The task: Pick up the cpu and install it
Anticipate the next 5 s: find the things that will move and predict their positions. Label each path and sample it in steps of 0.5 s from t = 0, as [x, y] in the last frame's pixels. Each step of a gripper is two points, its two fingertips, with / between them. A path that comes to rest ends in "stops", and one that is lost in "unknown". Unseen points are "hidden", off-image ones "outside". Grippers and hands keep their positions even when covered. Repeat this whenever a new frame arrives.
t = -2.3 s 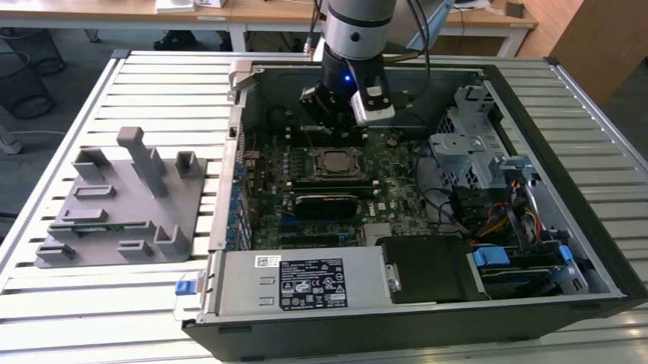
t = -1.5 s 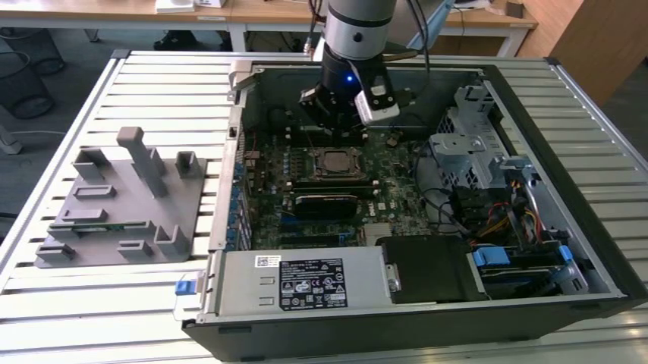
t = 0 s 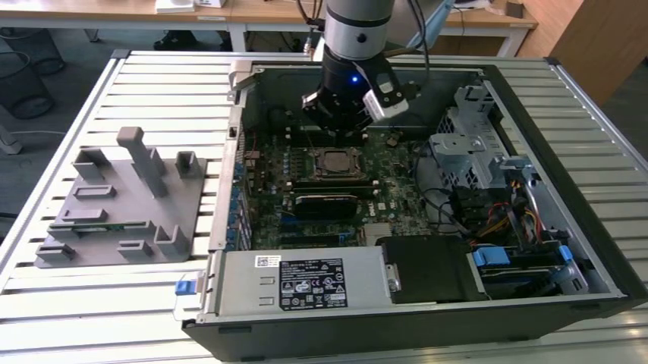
gripper: [337, 155]/[337, 155] [329, 155]/[329, 155] [325, 155]/[324, 155] [319, 156]/[319, 156] [317, 155]/[317, 155] [312, 154]/[312, 154] [305, 153]/[305, 154] [299, 150]/[298, 151] [297, 145]/[296, 145] stops

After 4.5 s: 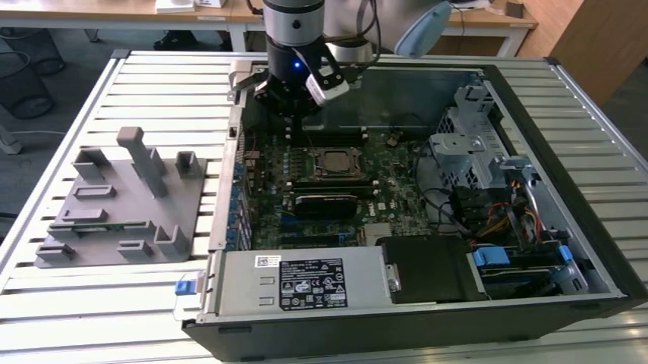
thin metal CPU socket lever: [308, 138] [308, 138] [309, 137] [310, 136] [311, 136] [312, 136] [313, 135] [314, 135] [317, 136] [322, 138] [326, 139]
gripper: [296, 141]/[296, 141] [297, 140]/[296, 140] [300, 140]/[299, 140] [301, 140]/[301, 140] [302, 140]/[302, 140] [305, 140]/[304, 140] [307, 140]/[307, 140] [308, 140]/[308, 140] stops

